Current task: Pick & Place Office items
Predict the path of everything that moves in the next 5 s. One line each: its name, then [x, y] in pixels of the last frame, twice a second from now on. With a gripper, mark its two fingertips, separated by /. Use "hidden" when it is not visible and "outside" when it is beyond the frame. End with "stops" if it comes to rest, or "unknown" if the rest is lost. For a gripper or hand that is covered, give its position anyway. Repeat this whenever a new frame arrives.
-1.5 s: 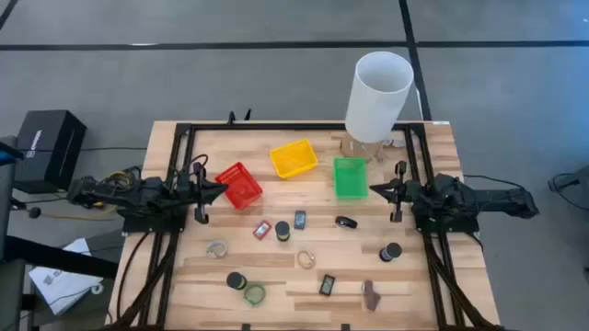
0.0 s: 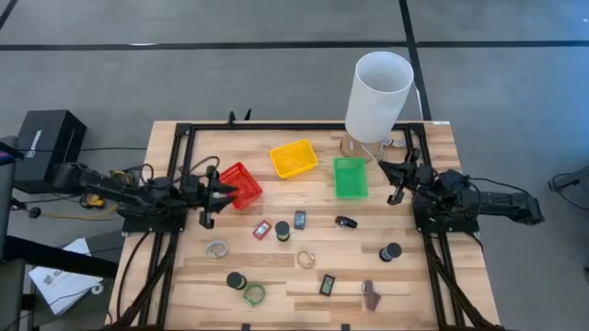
black-lidded spice jar: [237, 280] [237, 280] [237, 280] [238, 279] [244, 274] [251, 270] [257, 264] [263, 258] [267, 254] stops
robot's left gripper: [240, 191]/[239, 198] [247, 240]/[240, 252] [243, 261]/[230, 276] [242, 272]/[227, 288] [244, 270]/[229, 287] [248, 278]/[233, 295] [248, 274]/[232, 291] [258, 250]/[251, 269] [270, 231]/[267, 249] [281, 221]/[282, 238] [286, 237]/[289, 252]

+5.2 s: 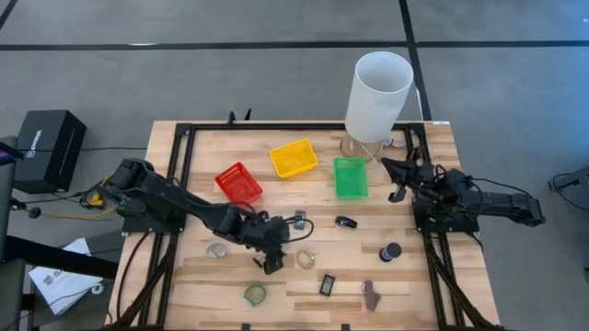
robot's left gripper: [280, 239]/[284, 254] [267, 232]/[274, 244] [272, 238]/[278, 249] [273, 240]/[278, 251] [273, 242]/[277, 252] [277, 237]/[281, 248] [267, 209]/[272, 220] [242, 170]/[251, 178] [230, 156]/[241, 160] stops
robot's right gripper: [382, 158]/[382, 158] [388, 149]/[388, 149] stops

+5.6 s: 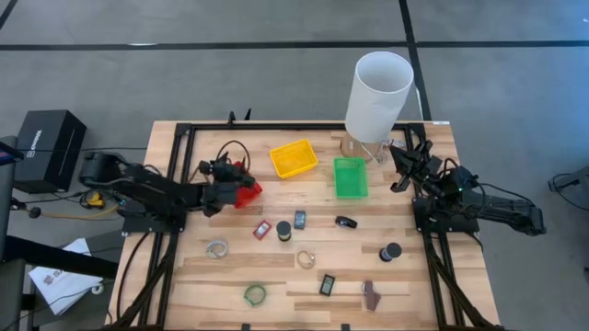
robot's left gripper: [230, 152]/[245, 157] [240, 154]/[252, 164] [256, 171]/[263, 185] [257, 173]/[264, 187] [256, 168]/[263, 182] stops
robot's right gripper: [390, 146]/[390, 146] [390, 147]/[390, 147] [381, 161]/[381, 160] [367, 192]/[367, 185] [353, 211]/[352, 201] [342, 222]/[343, 213] [346, 228]/[348, 218] [348, 228]/[350, 219] [347, 221]/[348, 218] [329, 210]/[329, 207] [305, 167]/[305, 164]

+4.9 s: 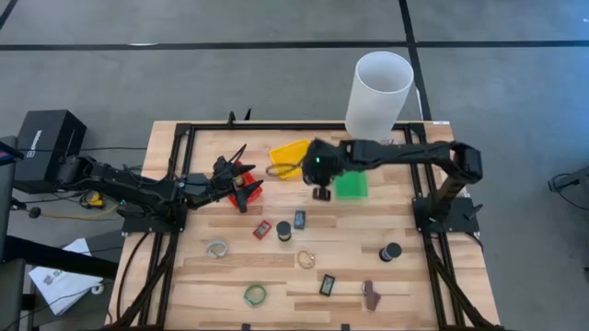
robot's right gripper: [308, 176]/[309, 172] [292, 160]/[293, 156] [290, 158]/[291, 153] [289, 165]/[292, 155] [292, 175]/[292, 164] [307, 197]/[302, 186] [303, 212]/[296, 203] [304, 217]/[295, 209] [306, 226]/[294, 217] stops

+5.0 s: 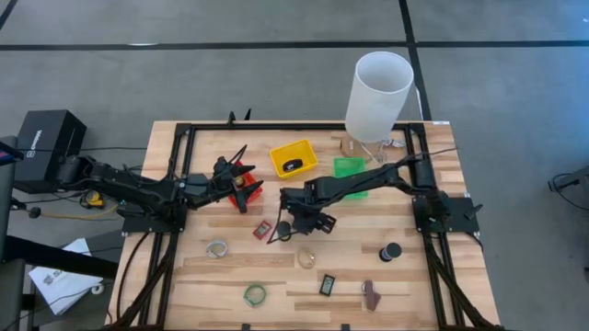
robot's right gripper: [308, 226]/[296, 218] [304, 225]/[292, 217] [306, 226]/[295, 218] [305, 222]/[299, 217] [324, 219]/[319, 213] [334, 204]/[330, 197] [337, 183]/[334, 175] [347, 175]/[346, 167] [347, 183]/[347, 174] [348, 189]/[348, 180] [346, 193]/[346, 180]

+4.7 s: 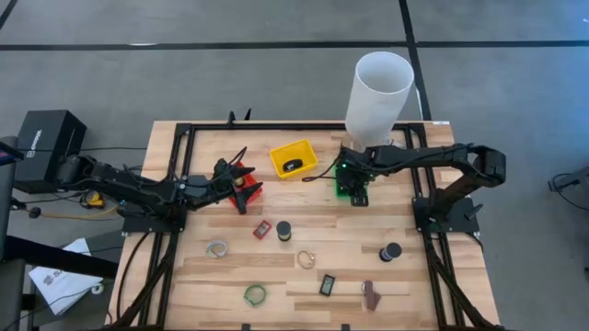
robot's left gripper: [256, 169]/[263, 183] [256, 169]/[263, 183] [256, 170]/[263, 184] [262, 181]/[265, 196] [274, 195]/[274, 212] [294, 215]/[293, 232] [292, 216]/[291, 236] [290, 218]/[288, 238] [289, 220]/[287, 238] [288, 222]/[288, 235] [288, 216]/[287, 230]
robot's right gripper: [347, 192]/[346, 181] [346, 193]/[345, 180] [346, 193]/[346, 181] [348, 202]/[345, 188] [351, 216]/[347, 201] [344, 216]/[341, 200] [342, 207]/[339, 191] stops

